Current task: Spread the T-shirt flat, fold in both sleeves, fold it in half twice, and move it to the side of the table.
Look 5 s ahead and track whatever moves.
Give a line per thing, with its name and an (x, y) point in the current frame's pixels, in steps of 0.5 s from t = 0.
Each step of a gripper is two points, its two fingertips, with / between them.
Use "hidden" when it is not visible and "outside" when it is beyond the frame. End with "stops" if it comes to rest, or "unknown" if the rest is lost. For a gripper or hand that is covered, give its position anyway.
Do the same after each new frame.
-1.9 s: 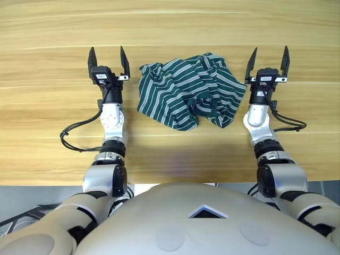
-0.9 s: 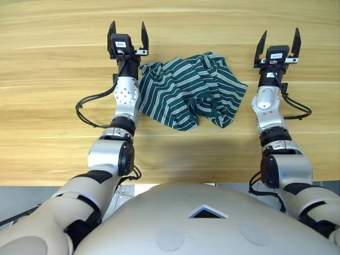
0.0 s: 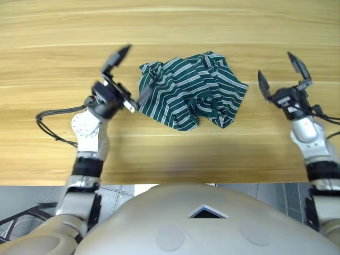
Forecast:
green striped T-shirt: (191, 92) (191, 92) (191, 92) (191, 92) (190, 91) (188, 89) (188, 90) (186, 57) hidden (185, 71) (185, 73)
left gripper: (131, 45)/(155, 82) (166, 108)/(167, 129) (163, 107)/(163, 123) (160, 106)/(160, 116) (156, 102)/(156, 108) (146, 94)/(146, 99) (118, 72)/(121, 77) outside outside (134, 101)/(134, 106) (124, 99)/(129, 109)
right gripper: (259, 70)/(288, 52) (242, 118)/(251, 99) (237, 115)/(245, 96) (233, 113)/(240, 92) (233, 108)/(236, 91) (236, 101)/(236, 94) (260, 87)/(260, 82) outside outside (247, 108)/(248, 103) (250, 111)/(254, 101)

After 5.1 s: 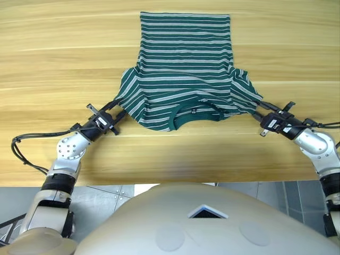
green striped T-shirt: (185, 74) (185, 74) (185, 75) (173, 87) (174, 90) (176, 91) stops
left gripper: (122, 98)/(127, 110) (146, 97)/(148, 109) (170, 96)/(168, 108) (144, 107)/(147, 117) (151, 109)/(152, 121) (159, 102)/(161, 113) (110, 98)/(116, 108) (100, 114)/(106, 124) (107, 106)/(112, 116) (106, 101)/(110, 112) (113, 104)/(115, 114)
right gripper: (250, 112)/(256, 101) (251, 93)/(260, 82) (252, 74)/(264, 62) (229, 90)/(233, 79) (233, 97)/(238, 87) (231, 89)/(238, 78) (239, 77)/(249, 65) (244, 60)/(256, 47) (248, 64)/(261, 51) (249, 65)/(262, 53) (251, 65)/(264, 53)

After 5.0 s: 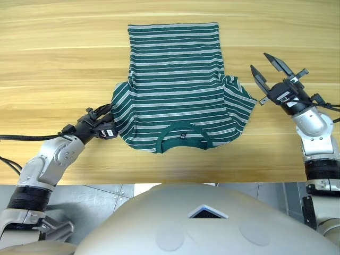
left gripper: (113, 104)/(115, 114) (112, 102)/(113, 108) (124, 96)/(125, 100) (147, 97)/(148, 102) (158, 103)/(161, 113) (148, 99)/(157, 113) (147, 85)/(158, 101) (149, 82)/(160, 99) (150, 80)/(161, 97) (150, 80)/(161, 96) (146, 78)/(158, 94)
right gripper: (251, 65)/(264, 53) (251, 67)/(264, 55) (252, 69)/(264, 58) (251, 69)/(264, 57) (253, 70)/(265, 59) (256, 91)/(265, 81) (243, 119)/(247, 110) (246, 109)/(247, 102) (248, 99)/(248, 95) (238, 103)/(237, 98) (228, 90)/(229, 86)

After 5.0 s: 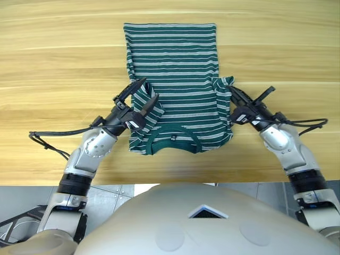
left gripper: (146, 78)/(158, 94) (148, 75)/(160, 91) (144, 74)/(156, 91) (141, 71)/(154, 88) (141, 67)/(153, 84) (134, 74)/(146, 90) (116, 111)/(121, 125) (136, 124)/(137, 139) (148, 135)/(145, 150) (150, 135)/(147, 150) (149, 142)/(148, 149)
right gripper: (228, 90)/(229, 86) (208, 100)/(207, 96) (202, 110)/(208, 98) (226, 53)/(241, 37) (198, 74)/(206, 60) (201, 81)/(208, 67) (241, 110)/(249, 97) (229, 131)/(231, 118) (226, 139)/(225, 126) (229, 137)/(229, 124) (228, 134)/(227, 125)

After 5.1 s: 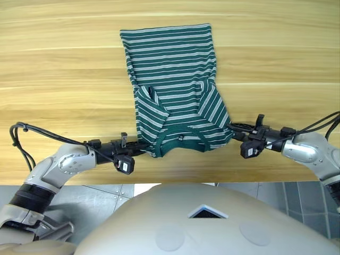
green striped T-shirt: (176, 90) (177, 87) (181, 87) (181, 70) (180, 59) (179, 57) (179, 56) (180, 56) (200, 77) (205, 82) (205, 82)
left gripper: (149, 144)/(148, 149) (142, 135)/(141, 140) (141, 124)/(142, 128) (138, 68)/(140, 72) (142, 27)/(145, 32) (138, 19)/(144, 28) (106, 12)/(121, 20) (61, 2)/(88, 3) (72, 0)/(101, 3) (95, 0)/(121, 7) (105, 0)/(131, 6)
right gripper: (228, 133)/(227, 125) (224, 138)/(223, 134) (230, 131)/(230, 126) (233, 68)/(234, 63) (223, 28)/(225, 24) (213, 25)/(220, 15) (189, 41)/(194, 26) (154, 68)/(149, 51) (205, 107)/(205, 89) (211, 50)/(228, 23) (174, 101)/(166, 88)

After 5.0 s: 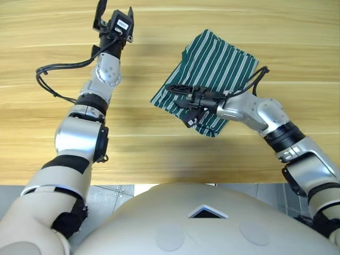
green striped T-shirt: (205, 82) (192, 91) (198, 105) (198, 106) (198, 107) (198, 107) (198, 108) (198, 105) (198, 101) (195, 100) (192, 99)
left gripper: (105, 0)/(131, 6) (120, 0)/(144, 8) (105, 0)/(132, 4) (118, 74)/(130, 85) (149, 125)/(146, 141) (165, 128)/(161, 144) (168, 137)/(166, 145) (169, 132)/(167, 137) (169, 122)/(168, 127) (165, 117)/(164, 122) (160, 114)/(159, 118)
right gripper: (174, 101)/(166, 88) (159, 112)/(148, 103) (175, 129)/(171, 114) (211, 113)/(222, 86) (235, 137)/(239, 118) (235, 144)/(237, 126) (231, 148)/(232, 130) (228, 147)/(228, 134) (226, 144)/(225, 138) (227, 135)/(227, 130) (228, 124)/(229, 119)

